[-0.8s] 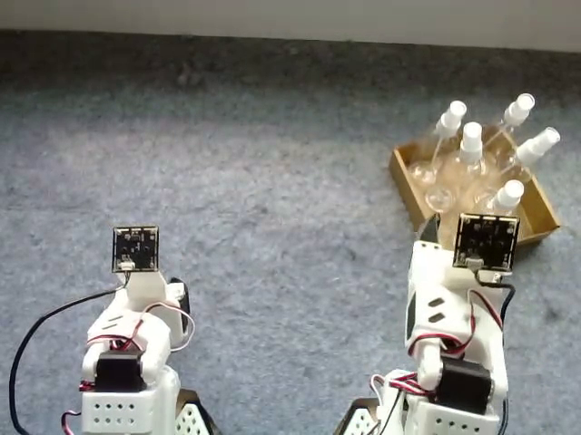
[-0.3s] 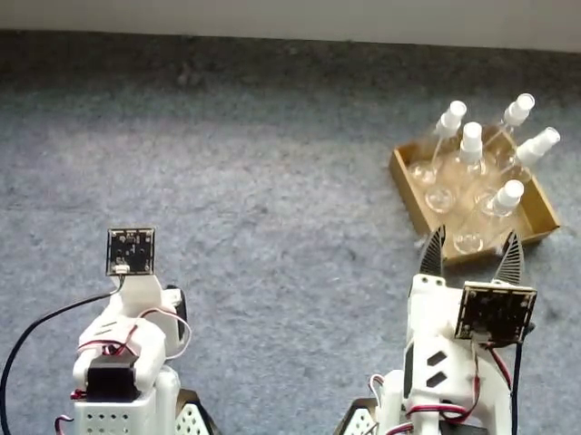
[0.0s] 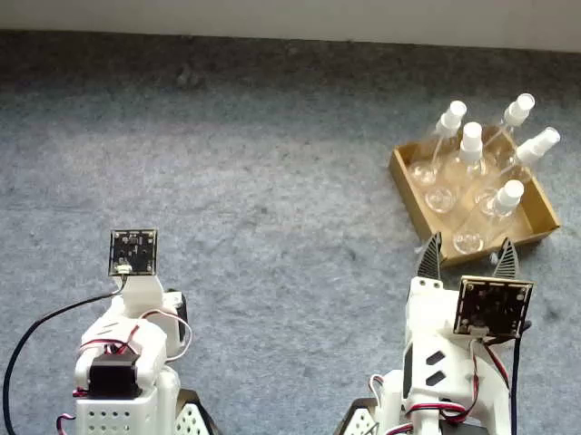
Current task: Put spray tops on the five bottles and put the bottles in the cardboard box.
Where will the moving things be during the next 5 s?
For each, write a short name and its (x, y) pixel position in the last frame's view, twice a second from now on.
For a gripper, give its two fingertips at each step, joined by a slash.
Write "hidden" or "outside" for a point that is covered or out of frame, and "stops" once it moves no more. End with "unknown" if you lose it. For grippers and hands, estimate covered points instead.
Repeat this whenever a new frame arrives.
left gripper: (169, 290)/(173, 290) (182, 272)/(186, 272) (183, 274)/(188, 274) (183, 274)/(188, 274) (183, 281)/(187, 281) (180, 305)/(185, 305) stops
right gripper: (438, 232)/(507, 237) (407, 251)/(467, 254) (371, 271)/(419, 266) (367, 283)/(391, 280) (367, 287)/(376, 286) (367, 305)/(375, 305) stops

